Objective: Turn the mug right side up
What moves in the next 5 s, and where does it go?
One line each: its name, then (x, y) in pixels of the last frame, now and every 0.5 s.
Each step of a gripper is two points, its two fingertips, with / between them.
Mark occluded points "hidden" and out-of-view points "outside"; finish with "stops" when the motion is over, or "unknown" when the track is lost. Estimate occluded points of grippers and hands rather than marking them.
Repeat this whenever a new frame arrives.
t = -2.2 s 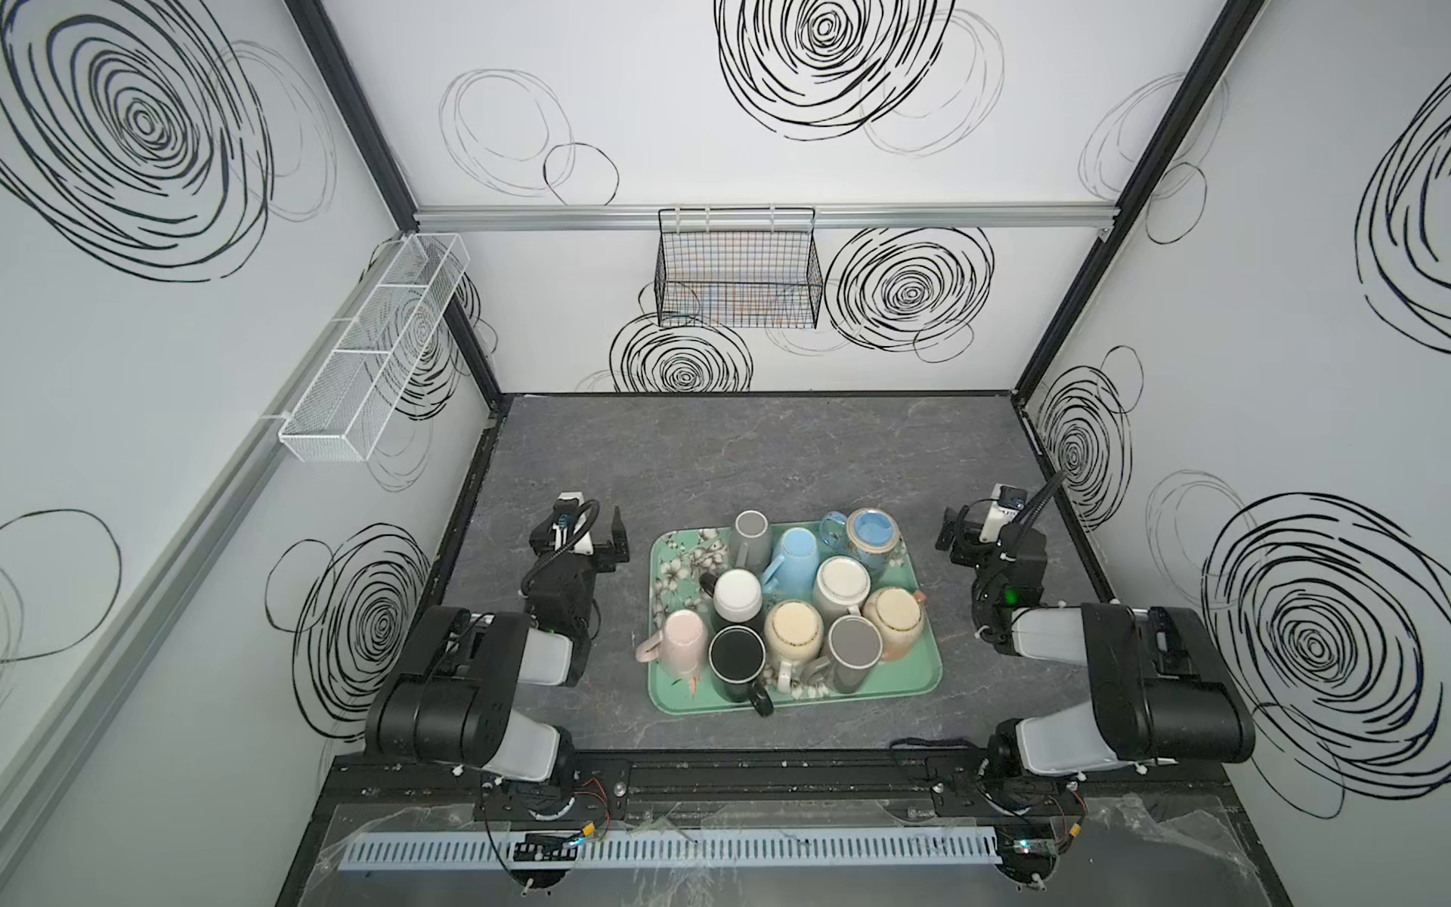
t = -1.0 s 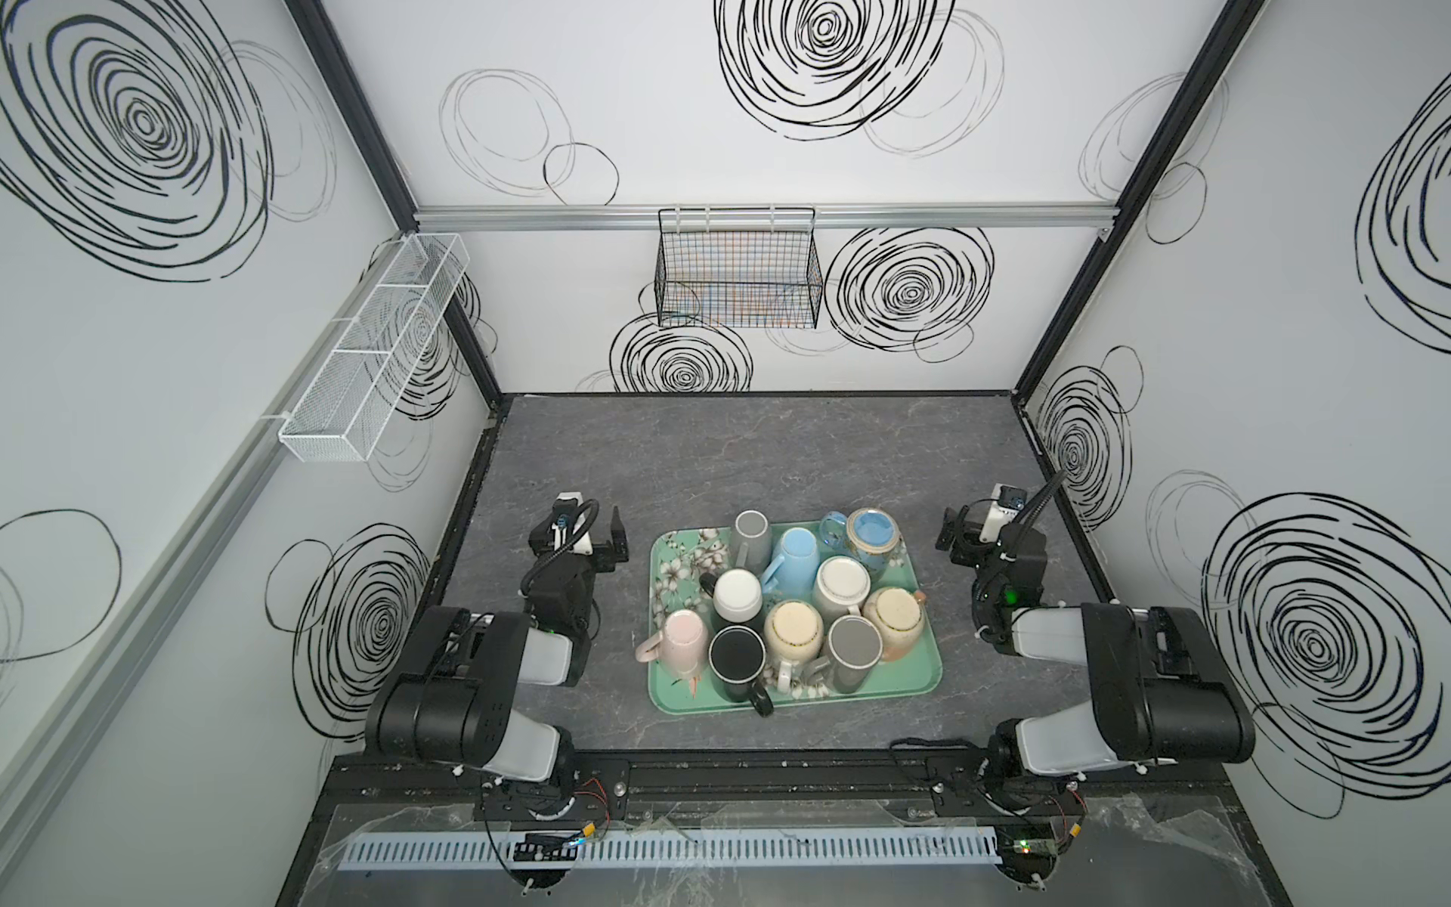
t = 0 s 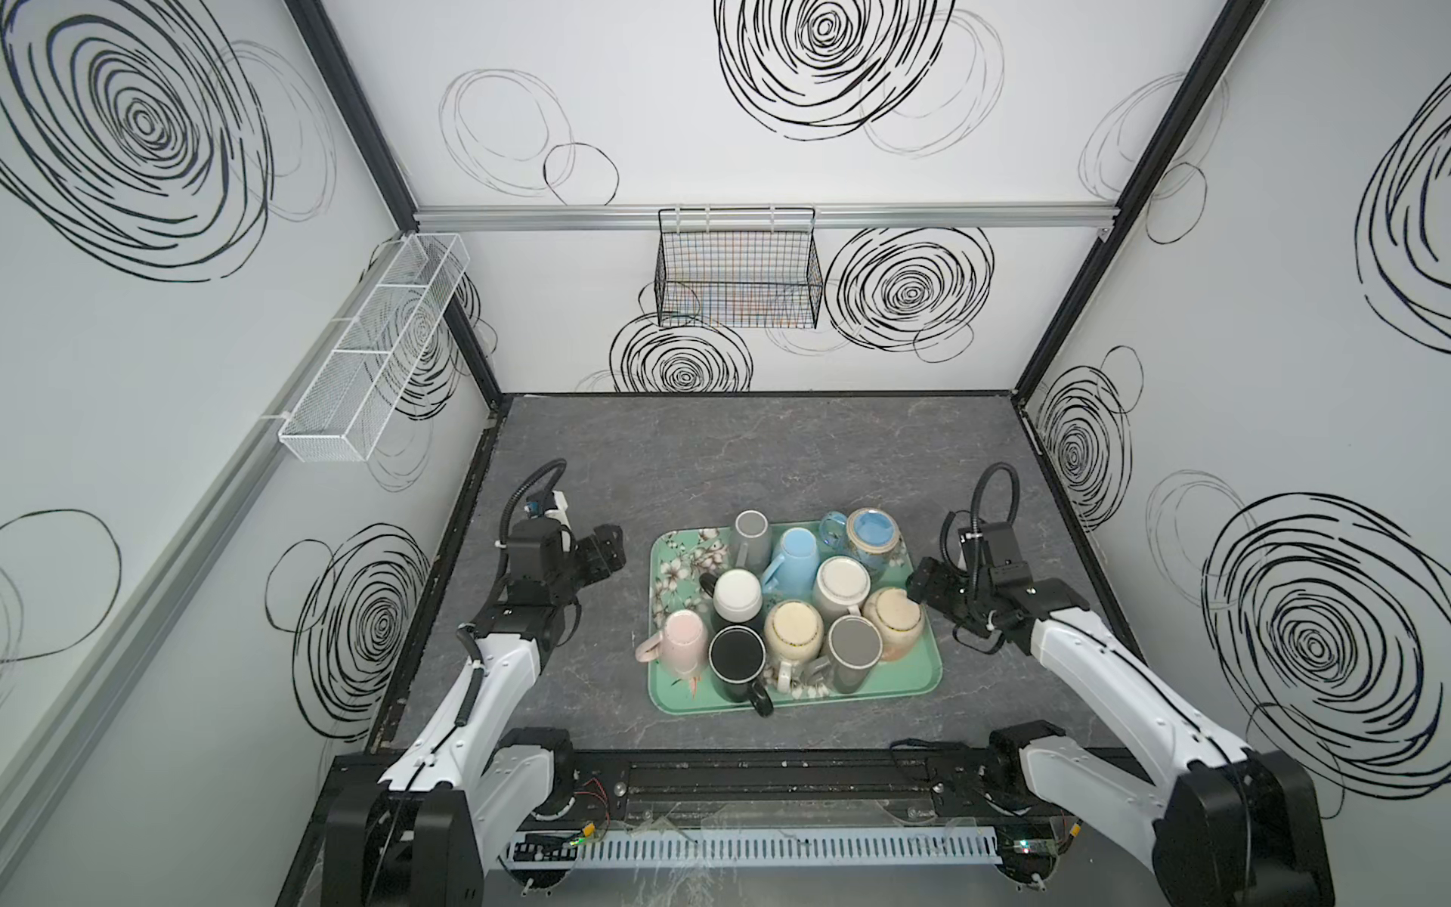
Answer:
green floral tray: (794, 617) (794, 617) (794, 617) (792, 615) (770, 588) (719, 535) (663, 490) (632, 478) stops
orange and cream mug: (896, 621) (896, 631) (896, 640) (894, 642) (868, 612) (811, 550) (748, 495) (715, 480) stops
white mug with red interior: (841, 590) (841, 590) (841, 590) (840, 588) (817, 562) (765, 508) (705, 462) (673, 449) stops
wide gray mug: (850, 653) (845, 654) (839, 655) (837, 655) (813, 624) (759, 560) (699, 505) (667, 490) stops
pink mug: (680, 646) (682, 647) (684, 648) (683, 649) (666, 620) (622, 563) (572, 515) (541, 503) stops
black mug: (739, 664) (740, 664) (741, 664) (740, 664) (721, 634) (674, 574) (622, 523) (591, 510) stops
small white mug: (737, 596) (735, 595) (733, 594) (729, 594) (710, 569) (663, 515) (609, 470) (577, 459) stops
beige mug: (794, 635) (790, 633) (786, 631) (783, 629) (762, 600) (713, 541) (656, 491) (623, 479) (623, 483) hidden hidden
narrow gray mug: (750, 540) (750, 540) (750, 540) (749, 540) (728, 516) (681, 469) (626, 430) (594, 420) stops
light blue mug: (791, 562) (791, 562) (791, 562) (790, 561) (769, 537) (719, 485) (663, 441) (632, 430) stops
blue patterned mug: (868, 540) (868, 540) (868, 540) (867, 538) (843, 514) (788, 464) (726, 421) (691, 409) stops
robot's left gripper: (581, 549)/(621, 532) (635, 605)/(663, 592) (657, 608)/(678, 599) (644, 596)/(659, 590) (643, 567)/(645, 566) (602, 516)/(604, 515) (547, 474)/(550, 472) (519, 473)/(530, 466) (540, 445)/(556, 436) (574, 458)/(592, 449) (672, 506)/(693, 505)
robot's right gripper: (911, 583)/(953, 605) (920, 609)/(952, 630) (914, 613)/(943, 630) (908, 594)/(913, 596) (885, 572)/(889, 573) (827, 507)/(831, 509) (760, 451)/(762, 452) (732, 441)/(734, 442) (734, 465)/(750, 470) (779, 459)/(800, 452) (747, 498)/(759, 472)

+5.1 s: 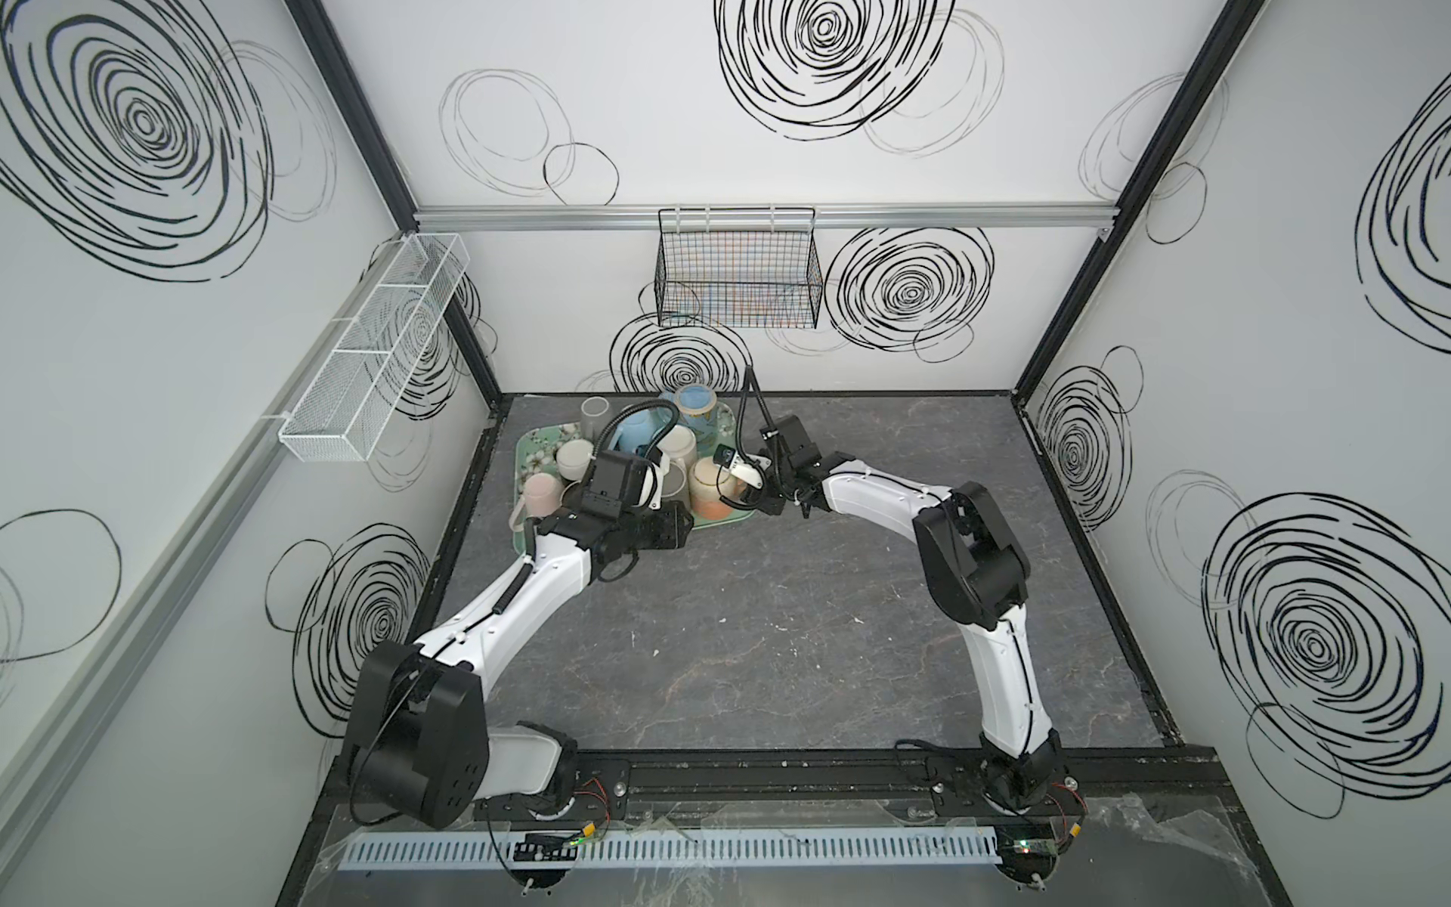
orange and cream mug: (714, 488) (714, 488) (710, 492) (708, 495) (709, 497) (711, 499) (711, 500) (707, 495) (702, 473) (684, 460) (681, 448)
robot's left gripper: (673, 523)/(694, 523) (657, 546)/(680, 545) (651, 554)/(674, 553) (643, 561)/(666, 557) (647, 558)/(669, 554) (661, 557)/(682, 553) (671, 554)/(693, 551) (699, 565)/(719, 564) (686, 539)/(709, 540) (673, 533)/(700, 536) (681, 507)/(701, 508)
robot's right gripper: (745, 497)/(754, 470) (749, 490)/(751, 481) (745, 492)/(747, 484) (742, 501)/(745, 493) (744, 509)/(749, 504) (749, 519)/(754, 517) (743, 506)/(748, 505) (743, 503)/(746, 503) (733, 489)/(736, 490) (712, 482)/(714, 482) (699, 478)/(701, 479)

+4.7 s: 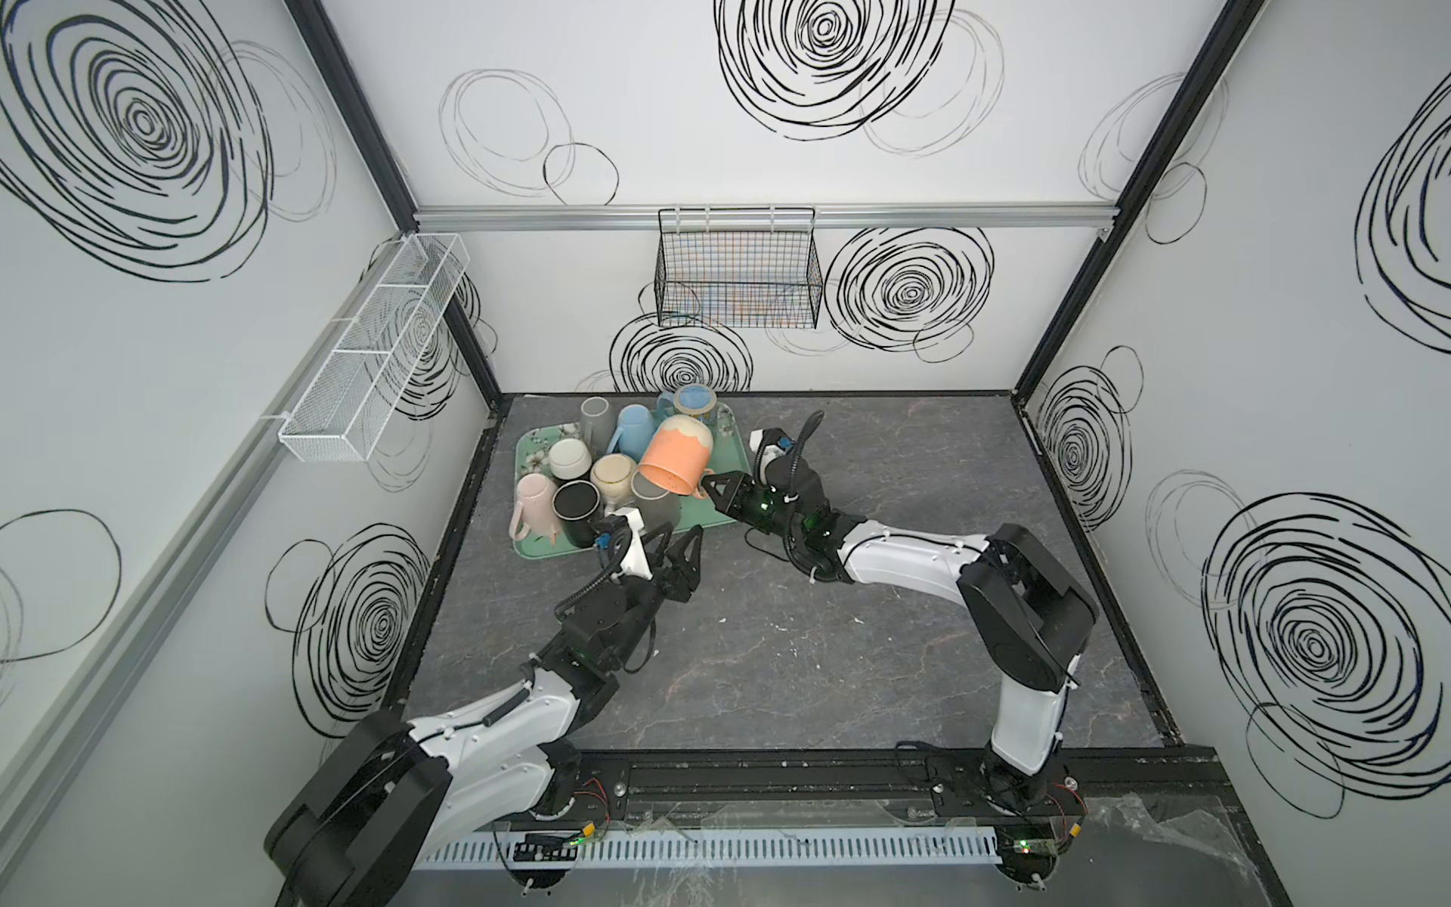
orange and cream mug: (678, 456) (682, 443) (686, 431) (687, 419) (714, 401) (796, 451) (810, 457) (810, 459) (804, 453) stops
robot's left gripper: (673, 525)/(701, 528) (685, 494)/(702, 494) (689, 473)/(701, 473) (702, 454)/(708, 455) (725, 437)/(732, 438) (781, 479)/(788, 481) (789, 471)/(794, 476) (784, 464)/(790, 473) (780, 444)/(790, 461) (768, 428)/(782, 449) (770, 438)/(786, 459)
robot's right gripper: (704, 483)/(706, 484) (699, 475)/(700, 477) (703, 466)/(705, 467) (707, 456)/(709, 458) (733, 449)/(742, 456) (843, 461)/(860, 471) (908, 494)/(928, 506) (927, 511)/(950, 523) (929, 525)/(952, 537) stops

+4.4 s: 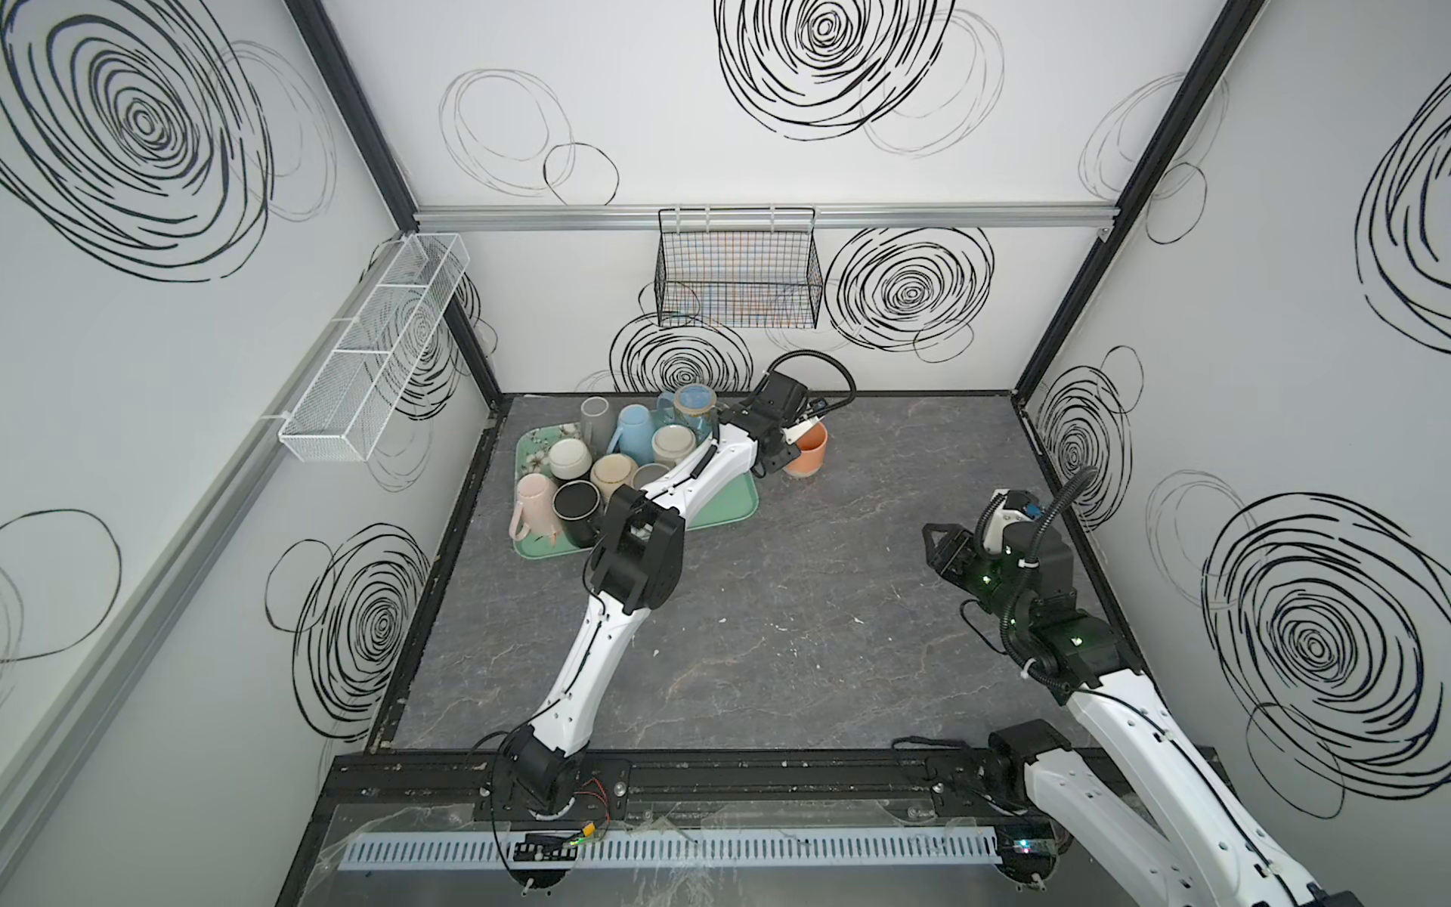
white mug with red interior: (676, 453) (676, 453) (676, 453) (675, 453) (673, 453) (673, 453) (678, 453) (687, 448) (697, 442) (702, 436) (688, 426)
robot's left gripper: (770, 431)/(784, 452) (770, 433)/(786, 454) (723, 404)/(749, 424) (618, 481)/(648, 480) (620, 480)/(646, 475) (628, 484)/(654, 479) (633, 486)/(660, 483) (623, 479)/(651, 476) (629, 505)/(656, 501) (663, 514)/(684, 506) (673, 492)/(678, 485)
robot's right gripper: (925, 528)/(948, 540) (922, 528)/(944, 541) (871, 529)/(894, 537) (743, 463)/(766, 463) (683, 467)/(705, 462) (670, 463)/(694, 456) (689, 466)/(694, 464) (710, 496)/(715, 493) (719, 487)/(725, 484) (715, 457)/(719, 456) (709, 440)/(712, 438)

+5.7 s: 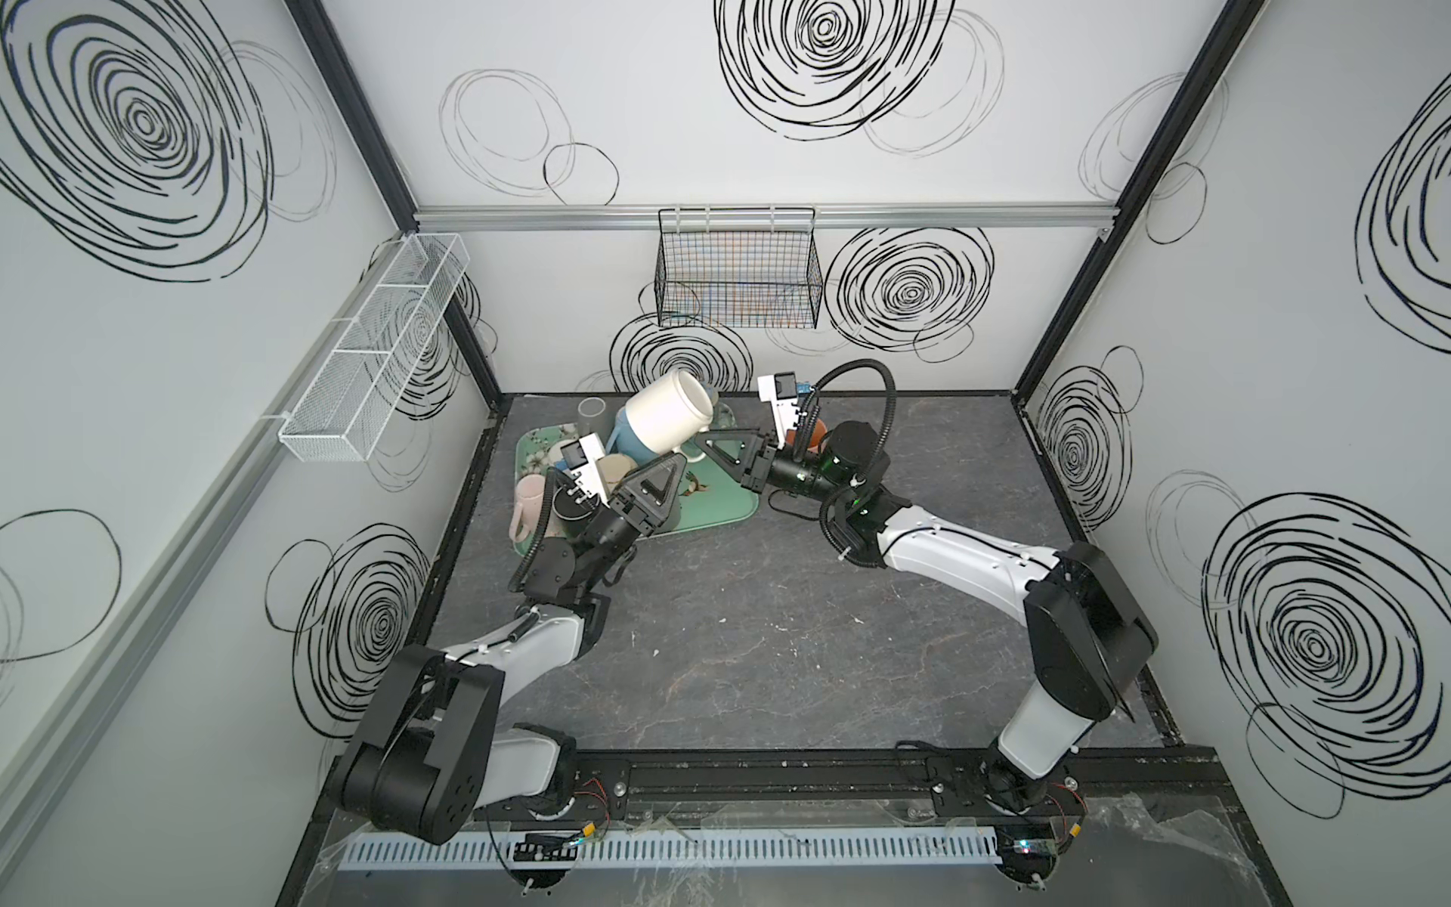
white mug with red interior: (669, 413) (663, 412) (677, 409) (732, 413) (789, 458) (846, 503) (837, 516) (809, 504) (808, 493) stops
robot's left gripper: (682, 454)/(684, 457) (686, 444)/(685, 447) (693, 446)/(692, 446) (745, 435)/(749, 437) (819, 475)/(825, 480) (826, 515)/(830, 521) (807, 522)/(810, 528) (779, 504)/(782, 509) (780, 498)/(783, 503) (775, 491)/(778, 496) (775, 479)/(787, 496)
robot's right gripper: (696, 442)/(698, 440) (692, 443)/(692, 441) (697, 444)/(700, 440) (772, 437)/(787, 428) (880, 453)/(908, 446) (922, 485)/(958, 482) (936, 510)/(974, 509) (922, 518)/(960, 519) (913, 518)/(948, 520) stops

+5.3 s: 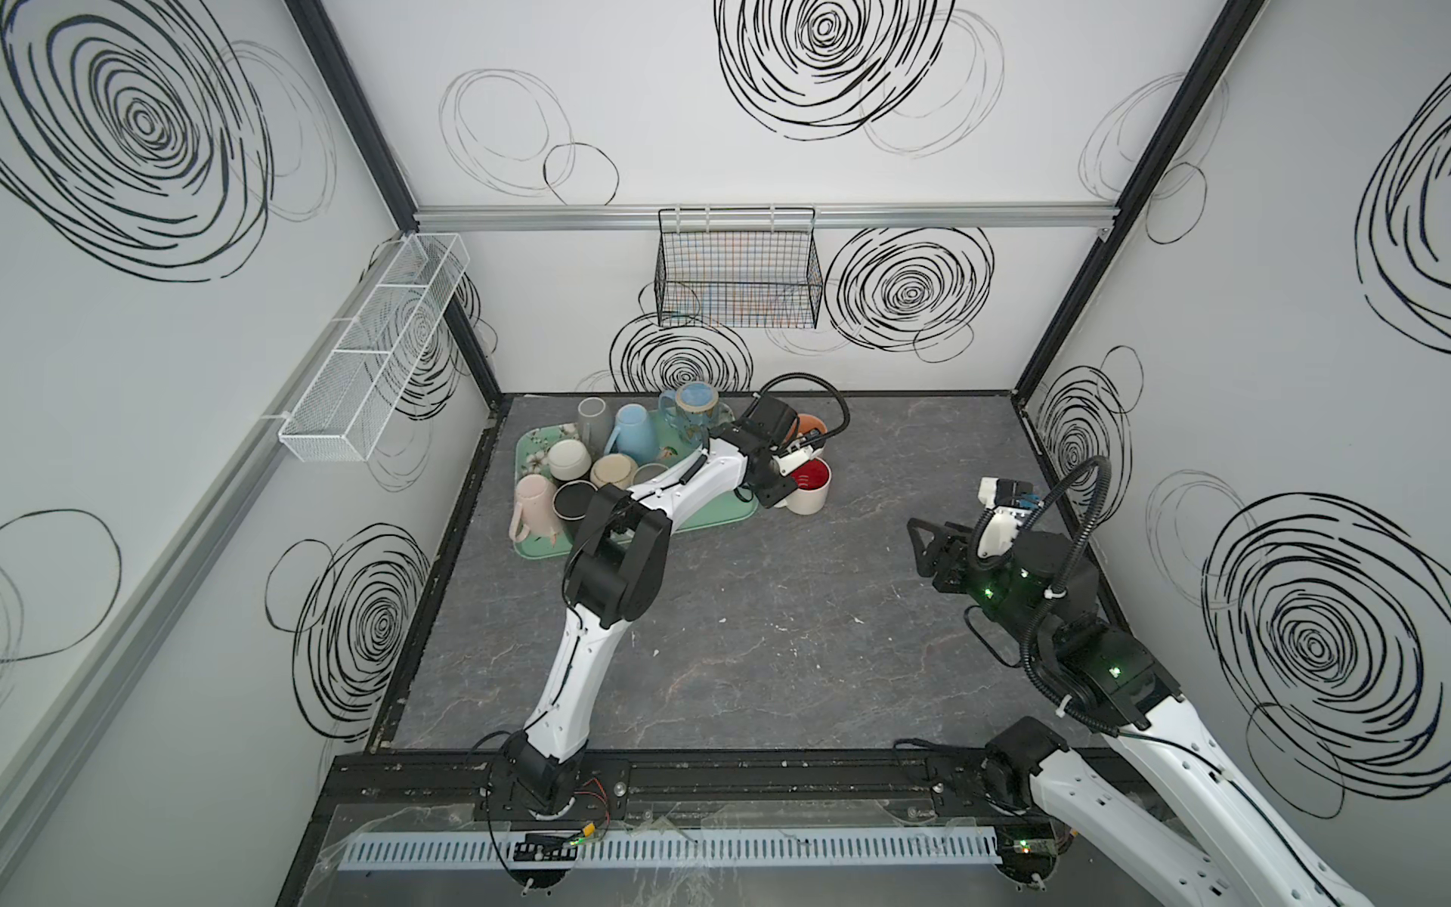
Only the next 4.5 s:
wide gray mug: (653, 497) (653, 497) (653, 497) (668, 495) (687, 492) (695, 490) (703, 488) (712, 481) (714, 474) (705, 453)
robot's left gripper: (774, 474)/(788, 494) (723, 418)/(750, 444) (596, 490)/(632, 488) (624, 499)/(644, 492) (672, 490)/(691, 484) (666, 488)/(683, 481) (677, 506)/(683, 504) (707, 517)/(713, 515) (682, 516)/(695, 514) (657, 525)/(675, 522)
robot's right gripper: (908, 522)/(942, 525) (879, 530)/(910, 532) (777, 531)/(796, 526) (715, 537)/(734, 533) (714, 518)/(732, 515) (726, 512)/(744, 510) (713, 504)/(731, 503) (714, 508)/(739, 503) (710, 500)/(741, 491) (691, 490)/(728, 480)

